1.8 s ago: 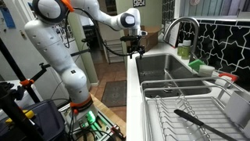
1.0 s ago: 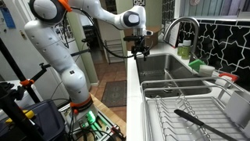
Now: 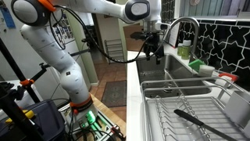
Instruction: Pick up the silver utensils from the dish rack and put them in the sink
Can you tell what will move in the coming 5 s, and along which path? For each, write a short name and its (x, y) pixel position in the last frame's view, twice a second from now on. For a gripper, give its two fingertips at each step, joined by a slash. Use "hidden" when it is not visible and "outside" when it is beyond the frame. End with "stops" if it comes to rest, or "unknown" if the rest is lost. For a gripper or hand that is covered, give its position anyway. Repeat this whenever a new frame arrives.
gripper: (158, 64)/(149, 61) (188, 59)/(175, 56) (217, 65)/(202, 61) (228, 63)/(212, 59) (236, 88)/(224, 78) outside/(238, 86) outside outside outside outside outside

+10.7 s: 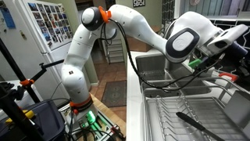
silver fork: hidden hidden (244, 69) (218, 57) (187, 57) (180, 58) (177, 61) (173, 68) (168, 76) (166, 79) (166, 84)
silver spoon: hidden hidden hidden (223, 45) (198, 50) (189, 52) (186, 56) (178, 64) (171, 73) (169, 76) (169, 81)
gripper: outside outside outside (235, 49)/(235, 48) (197, 53)/(197, 53) (192, 54)/(192, 54) (182, 58)/(182, 58) (166, 70)/(166, 70) (165, 81)/(165, 80) (167, 83)/(167, 82) (165, 85)/(166, 84)

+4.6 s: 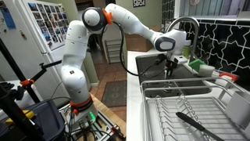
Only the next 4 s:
silver fork: (166, 79) (166, 85) (167, 88) (166, 90) (166, 92) stops
silver spoon: (169, 76) (169, 83) (170, 87) (171, 90) (171, 92) (171, 93) stops
gripper: (167, 82)/(167, 82) (165, 86)/(166, 86) (168, 91)/(168, 91) (168, 92)/(168, 91) (169, 93)/(169, 93) (170, 94)/(170, 91) (171, 93)/(172, 86) (172, 86)/(174, 79) (173, 84)/(175, 77)

